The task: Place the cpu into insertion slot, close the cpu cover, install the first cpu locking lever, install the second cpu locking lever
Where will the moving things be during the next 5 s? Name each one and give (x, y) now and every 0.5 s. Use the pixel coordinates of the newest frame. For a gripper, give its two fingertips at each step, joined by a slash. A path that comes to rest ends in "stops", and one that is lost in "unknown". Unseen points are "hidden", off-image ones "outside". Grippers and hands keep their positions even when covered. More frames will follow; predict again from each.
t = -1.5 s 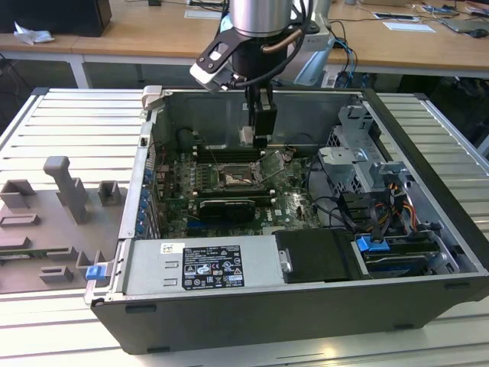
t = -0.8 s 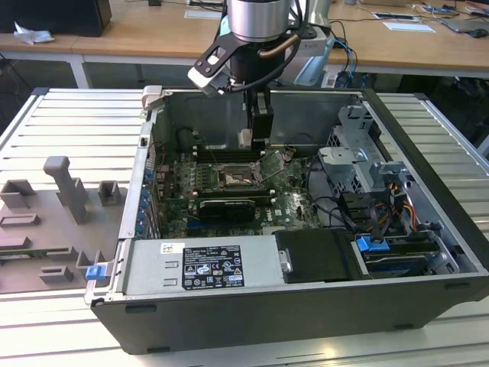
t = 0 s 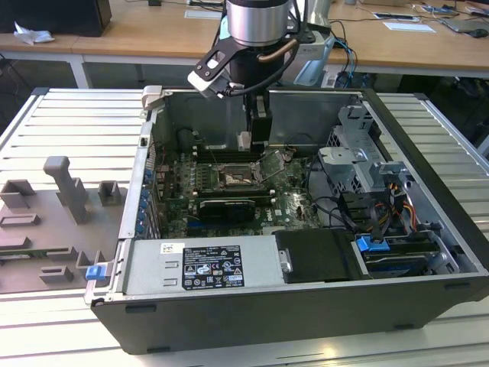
square silver CPU: (251, 141) (250, 143) (250, 144) (250, 145) (250, 146) (249, 148) (249, 149) stops
gripper: (257, 153)/(254, 136) (257, 154)/(253, 137) (256, 155)/(253, 138) (256, 156)/(253, 139) (256, 158)/(253, 141) (256, 160)/(253, 143) (255, 162)/(252, 145) stops

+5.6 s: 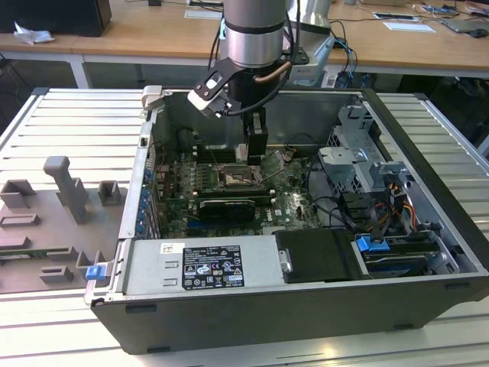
gripper: (254, 165)/(251, 148) (254, 166)/(251, 149) (254, 166)/(251, 149) (254, 167)/(251, 150) (254, 168)/(251, 151) (253, 168)/(251, 151) (253, 169)/(250, 152) (252, 171)/(249, 154) (251, 173)/(248, 156) stops

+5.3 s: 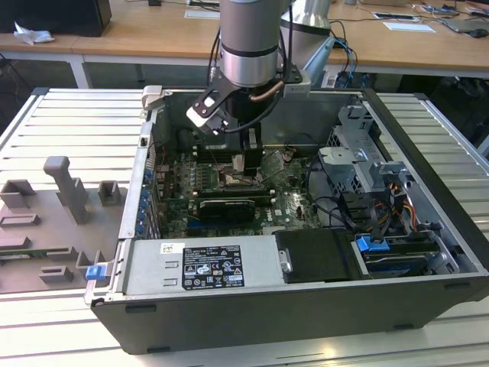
gripper: (250, 176)/(248, 159) (250, 177)/(247, 160) (250, 179)/(247, 162) (249, 181)/(247, 164) (249, 182)/(247, 165) (249, 183)/(246, 166) (249, 184)/(246, 167) (248, 185)/(246, 169) (247, 185)/(245, 168) (246, 181)/(244, 165) (245, 180)/(243, 164)

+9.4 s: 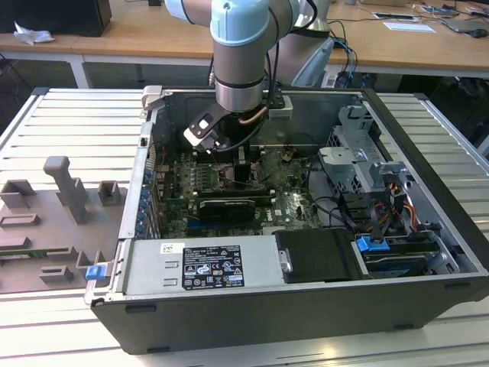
gripper: (241, 188)/(239, 169) (241, 187)/(239, 170) (241, 188)/(239, 168) (241, 187)/(239, 167) (241, 186)/(239, 166) (241, 185)/(239, 165) (241, 180)/(240, 170) (240, 175)/(240, 174) stops

